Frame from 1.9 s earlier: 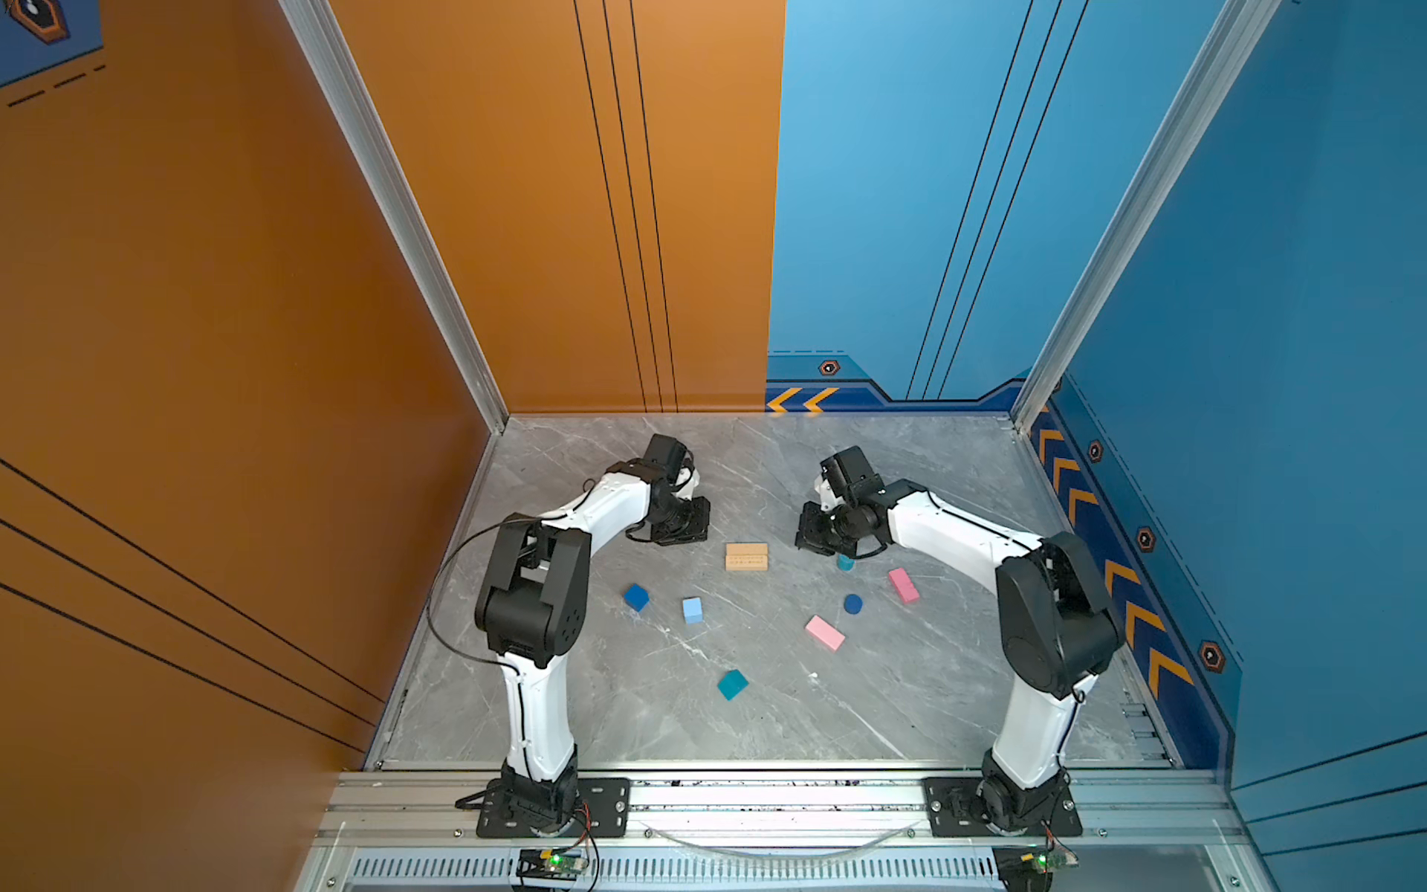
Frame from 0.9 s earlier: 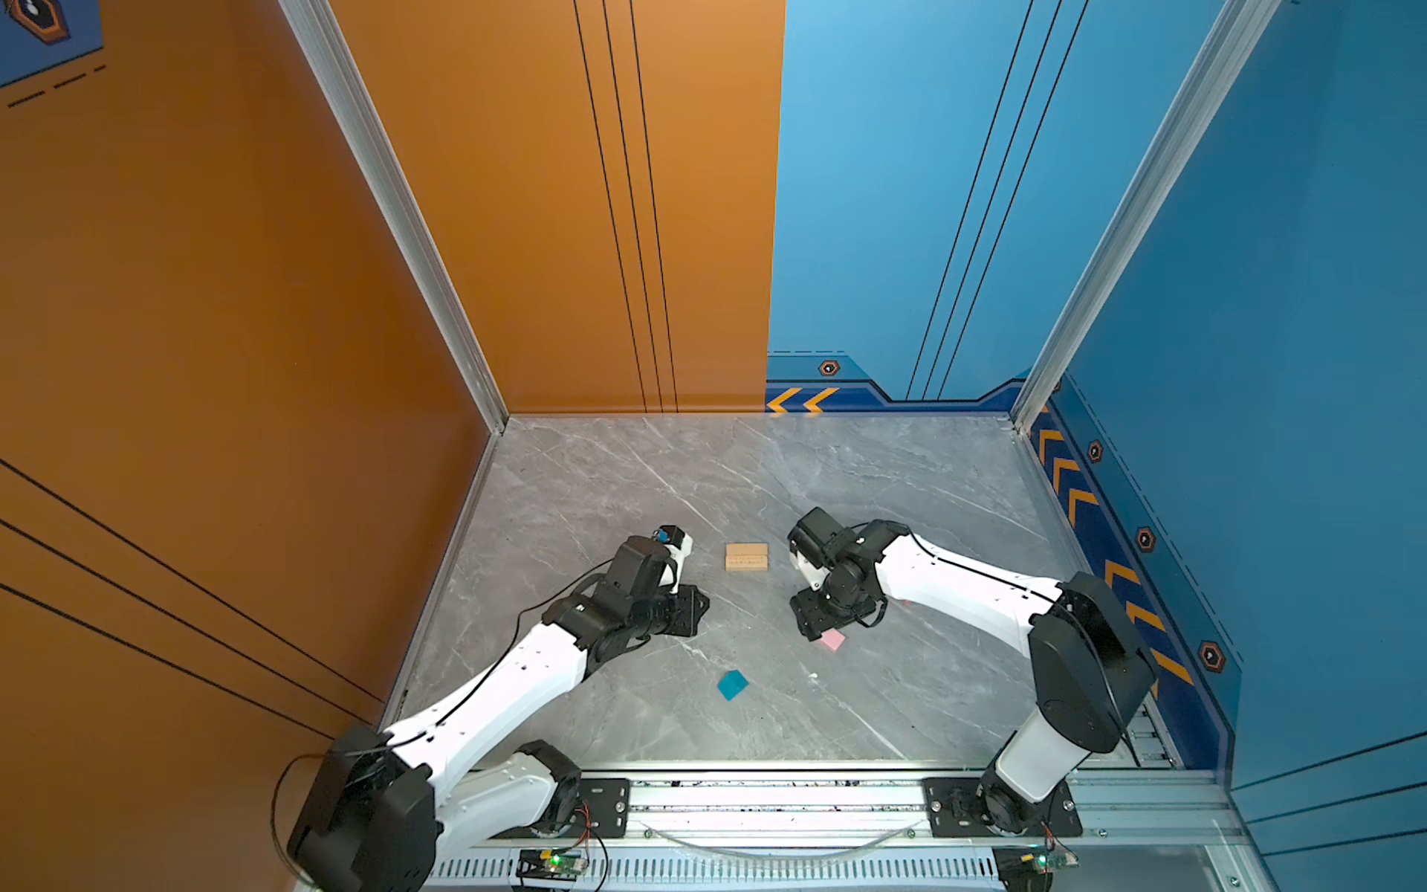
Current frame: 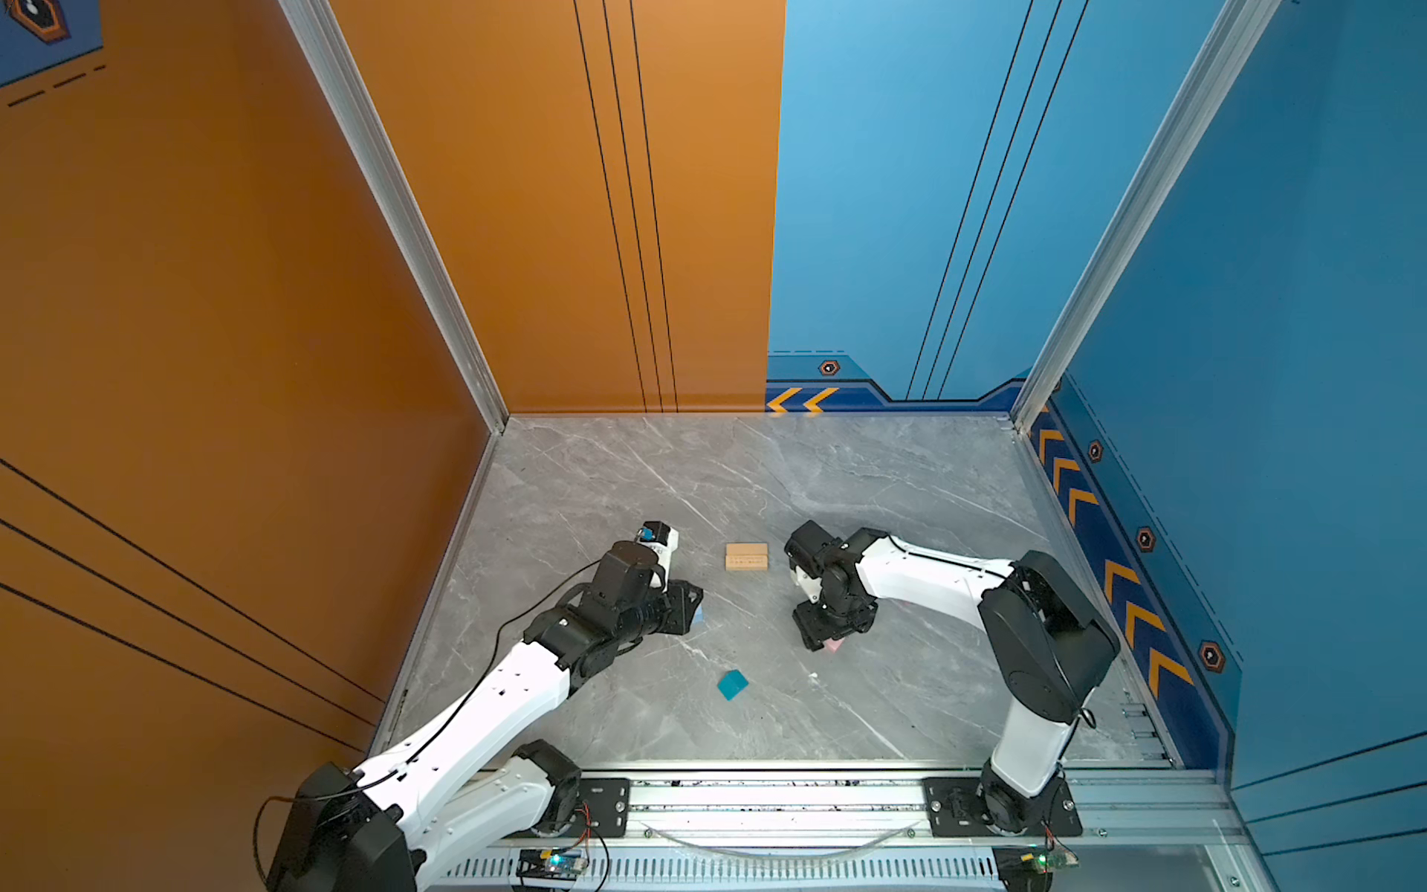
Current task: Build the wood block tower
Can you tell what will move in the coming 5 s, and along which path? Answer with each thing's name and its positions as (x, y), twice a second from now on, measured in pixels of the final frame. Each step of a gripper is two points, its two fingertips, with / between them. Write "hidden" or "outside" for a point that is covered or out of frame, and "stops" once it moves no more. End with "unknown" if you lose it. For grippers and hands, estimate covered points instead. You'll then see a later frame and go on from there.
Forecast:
light pink block: (825, 633) (821, 638) (821, 638) (790, 603) (759, 568) (744, 556) stops
robot's left gripper: (688, 594)/(702, 595) (689, 595)/(703, 596) (690, 595)/(704, 597) (689, 592)/(704, 594) (674, 576)/(690, 576) (666, 574)/(681, 574) stops
robot's right gripper: (807, 645)/(837, 631) (804, 650)/(830, 639) (813, 646)/(827, 641) (784, 606)/(798, 602) (752, 569)/(766, 568) (738, 562)/(752, 561) (737, 551)/(751, 551) (736, 553)/(750, 553) (731, 551)/(751, 551) (727, 552)/(750, 552) (750, 529)/(776, 528)

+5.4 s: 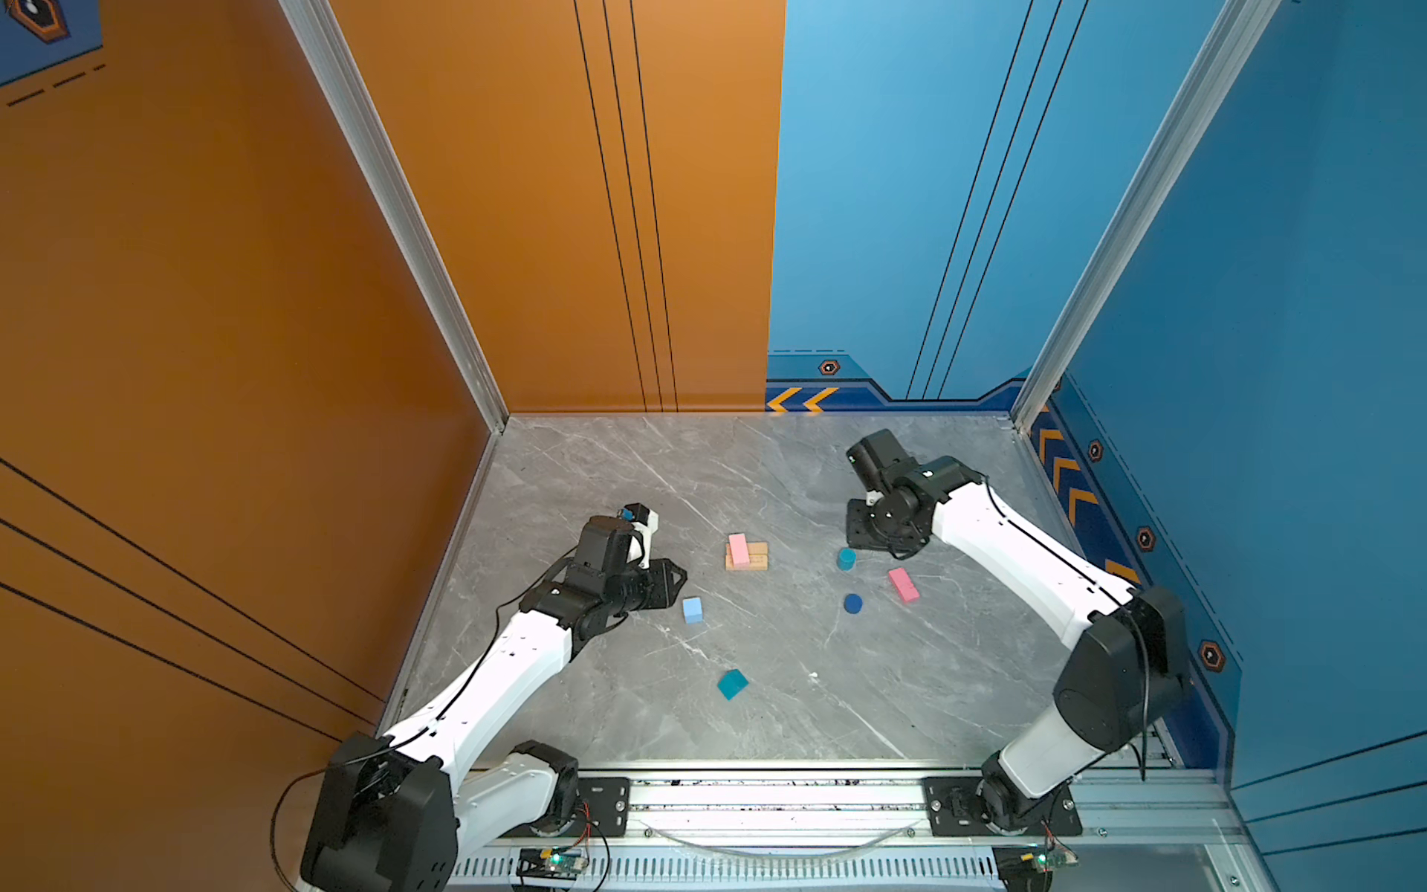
darker pink block: (903, 584) (903, 584) (903, 584) (903, 584) (903, 584) (901, 586) (898, 589) (881, 576) (835, 544) (784, 545) (760, 546)
robot's left gripper: (672, 578)/(686, 577) (693, 566)/(706, 565) (702, 564)/(715, 564) (701, 565)/(714, 564) (703, 566)/(716, 565) (703, 565)/(716, 565) (703, 565)/(715, 565) (702, 565)/(715, 565) (696, 561)/(709, 560) (696, 548)/(708, 547) (694, 542)/(706, 540)
robot's right gripper: (852, 538)/(877, 540) (895, 569)/(918, 573) (887, 577)/(911, 581) (887, 577)/(910, 581) (890, 568)/(914, 572) (889, 582)/(914, 586) (889, 588)/(906, 591) (886, 585)/(901, 587) (825, 540)/(841, 540) (762, 547)/(777, 545) (753, 546)/(768, 544)

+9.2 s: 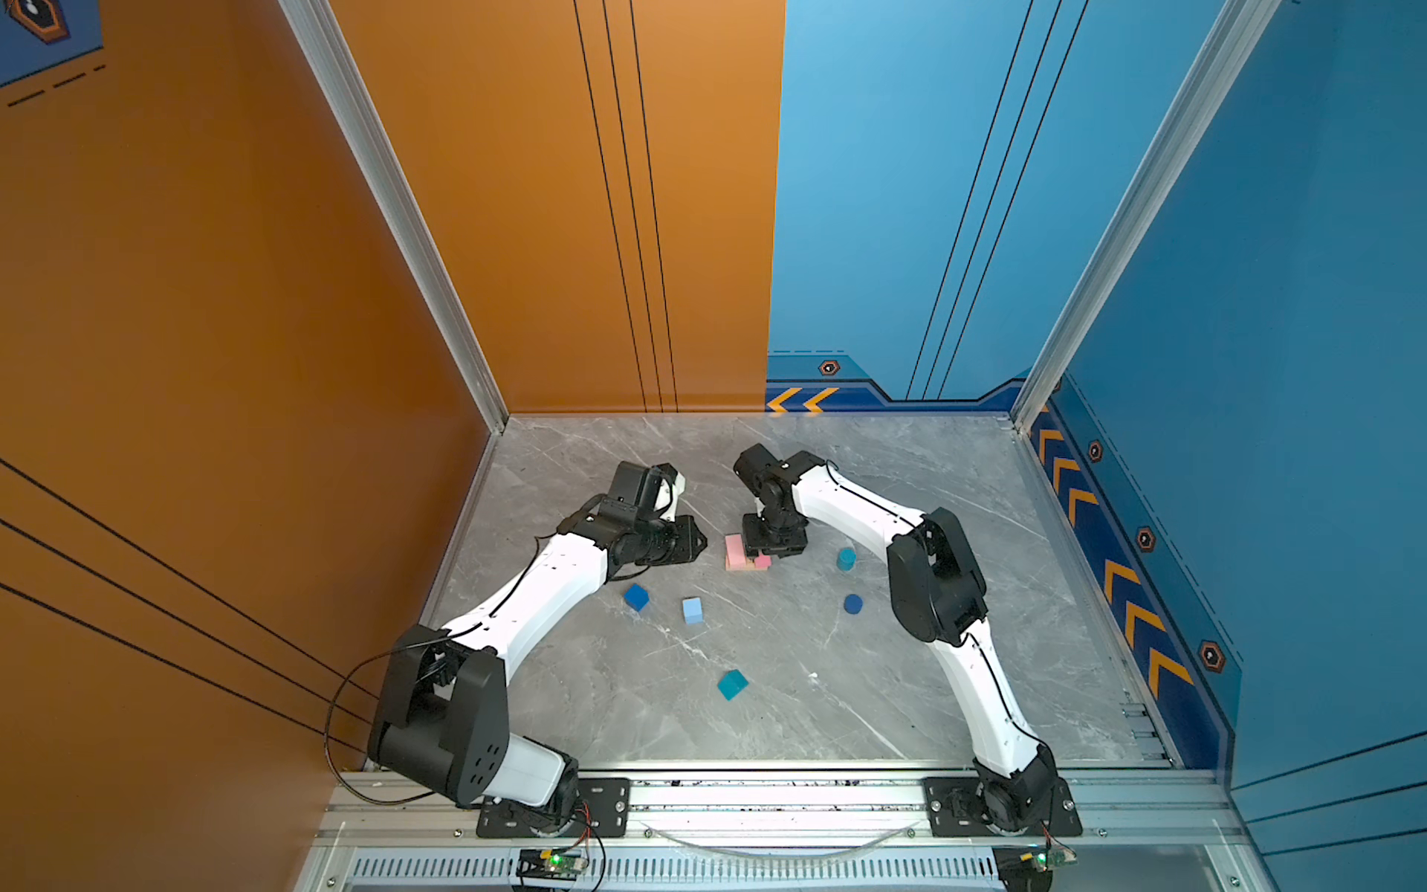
robot's left gripper: (694, 545)/(705, 543) (694, 545)/(705, 543) (703, 541)/(716, 538) (721, 544)/(735, 541) (721, 549)/(736, 546) (721, 551)/(735, 547) (723, 550)/(736, 547) stops
robot's right gripper: (752, 556)/(778, 555) (752, 547)/(780, 546) (769, 534)/(789, 535) (771, 544)/(789, 547) (761, 537)/(779, 541) (760, 538)/(776, 542) (758, 542)/(773, 546) stops

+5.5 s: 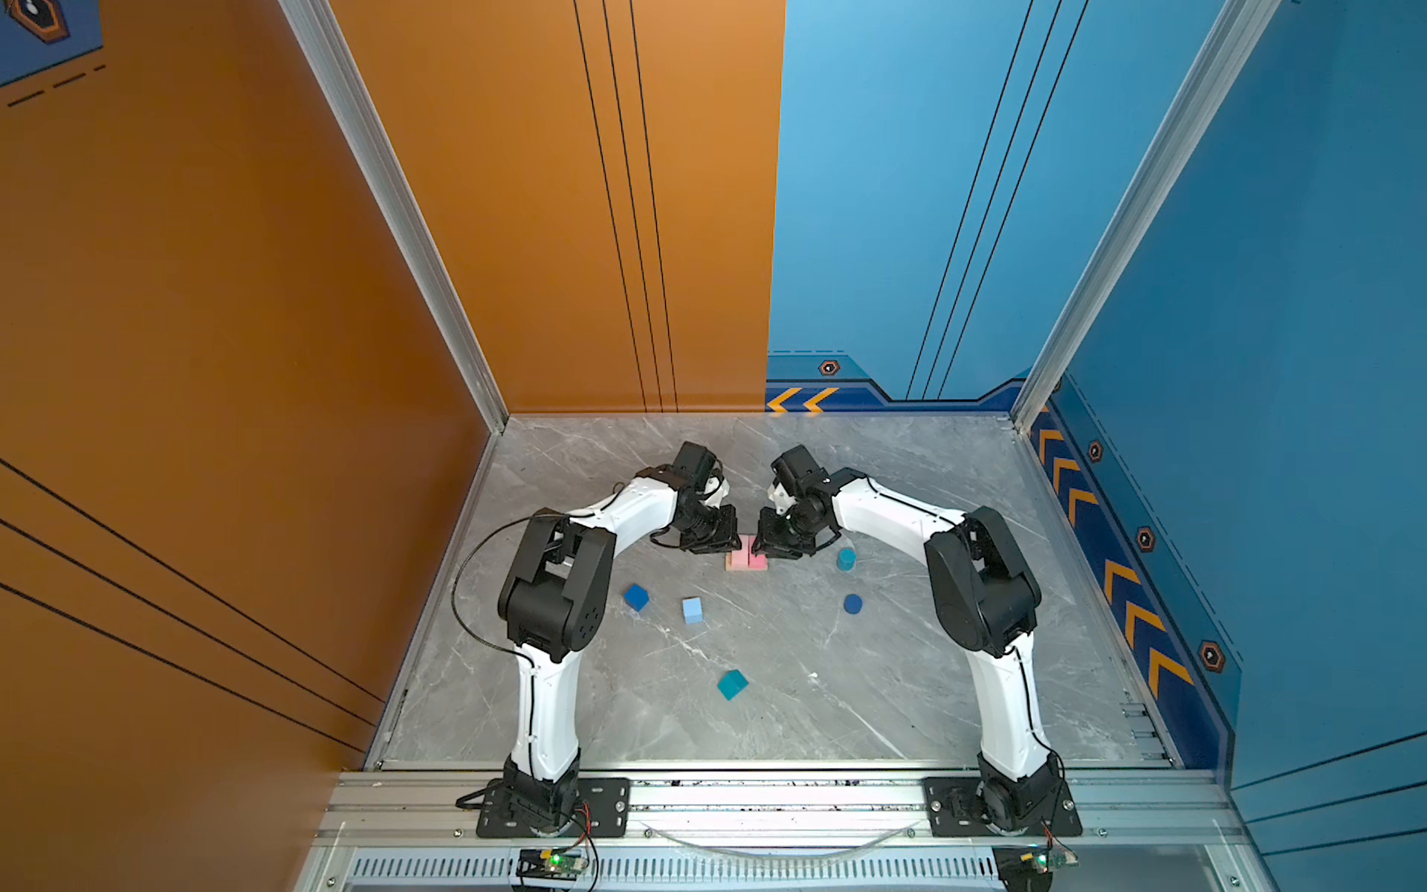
robot's left gripper: (734, 549)/(742, 547) (734, 549)/(742, 547) (733, 548)/(743, 546) (733, 547)/(743, 545) (734, 546)/(743, 544) (734, 546)/(743, 544) (734, 547)/(742, 545) (732, 546)/(740, 544) (726, 535)/(738, 532) (704, 519)/(717, 516) (641, 554)/(660, 551)
robot's right gripper: (753, 551)/(765, 554) (752, 550)/(765, 554) (750, 548)/(767, 553) (751, 539)/(767, 544) (751, 539)/(767, 544) (751, 542)/(765, 546) (751, 542)/(763, 546) (750, 542)/(765, 546) (749, 532)/(770, 538) (748, 534)/(767, 537) (695, 582)/(720, 577)

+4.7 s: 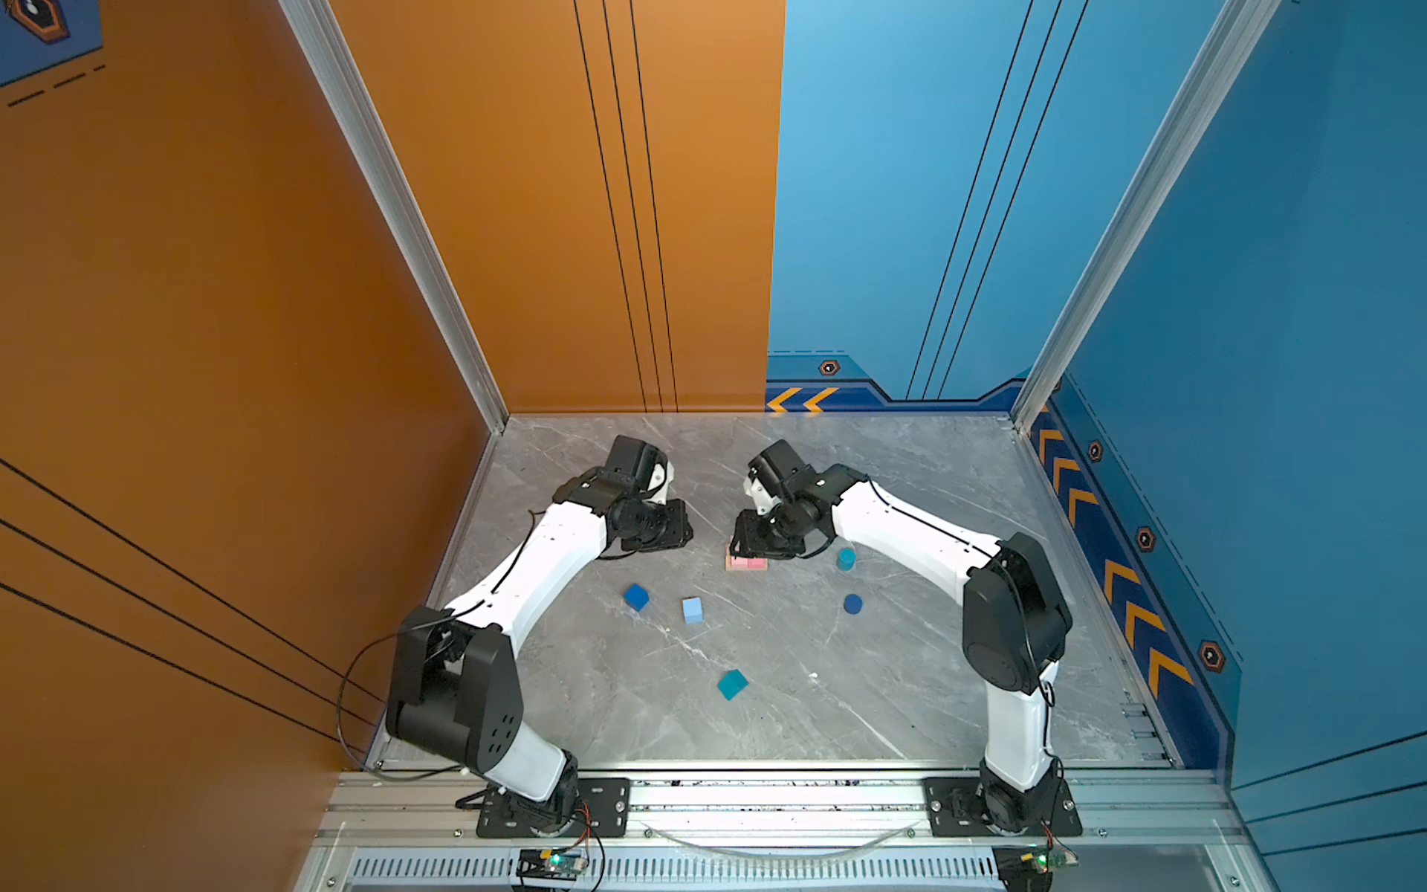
light blue cube: (693, 609) (693, 609) (693, 609) (693, 609) (694, 608) (696, 607) hidden (743, 536) stops
robot's left gripper: (677, 537)/(691, 535) (624, 571)/(646, 568) stops
robot's right gripper: (731, 552)/(753, 553) (685, 605)/(713, 596) (682, 615)/(713, 602) (684, 612)/(711, 602) (691, 609)/(707, 603) (698, 600)/(713, 595) (733, 544)/(748, 541) (743, 542)/(757, 540) stops

